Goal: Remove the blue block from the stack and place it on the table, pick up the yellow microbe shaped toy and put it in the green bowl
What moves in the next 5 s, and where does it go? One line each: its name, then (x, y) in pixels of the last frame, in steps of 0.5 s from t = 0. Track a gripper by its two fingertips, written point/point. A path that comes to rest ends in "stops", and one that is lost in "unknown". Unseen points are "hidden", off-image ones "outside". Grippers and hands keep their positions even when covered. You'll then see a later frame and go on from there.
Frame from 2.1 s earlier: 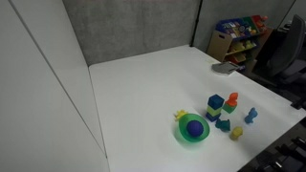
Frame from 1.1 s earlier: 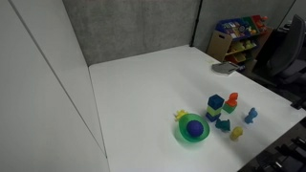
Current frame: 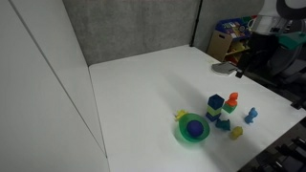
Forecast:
dark blue block: (216, 102) (216, 102) (216, 102) (216, 102) (217, 98) (219, 86) (215, 76) (212, 79) (210, 86) (209, 94) (207, 101)
gripper: (250, 73)/(239, 77) (232, 83)/(220, 88) (226, 95)/(215, 101) (224, 99)/(213, 105) (221, 99)/(214, 103) (224, 85)/(217, 88) (221, 73)/(214, 76) (214, 77)/(207, 80) (212, 85)/(205, 88) (213, 93)/(207, 96) (214, 95)/(206, 99)

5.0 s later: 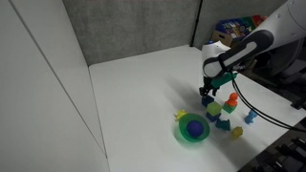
gripper: (214, 95)/(206, 99) (215, 90)/(204, 96) (213, 86)/(202, 92) (214, 85)/(202, 93) (219, 82)/(207, 91) (218, 84)/(206, 93) (197, 94)/(186, 103) (190, 99)/(179, 108) (190, 108)/(180, 116) (186, 111)/(179, 117) (182, 111)/(180, 113)

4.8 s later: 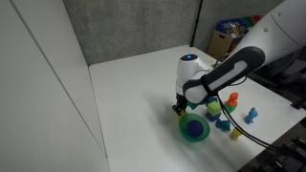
yellow microbe toy: (181, 116) (180, 112) (186, 111) (194, 110) (200, 111) (200, 117) (197, 118) (198, 117) stops
gripper: (184, 112)/(180, 115) (180, 108)/(179, 109) (181, 102)/(180, 103) (190, 101)/(189, 102) (202, 106)/(201, 107) (200, 111)/(199, 113) (198, 112)/(196, 115) (201, 108)/(194, 117) (210, 103)/(201, 114) (223, 93)/(210, 100) (237, 74)/(221, 78)

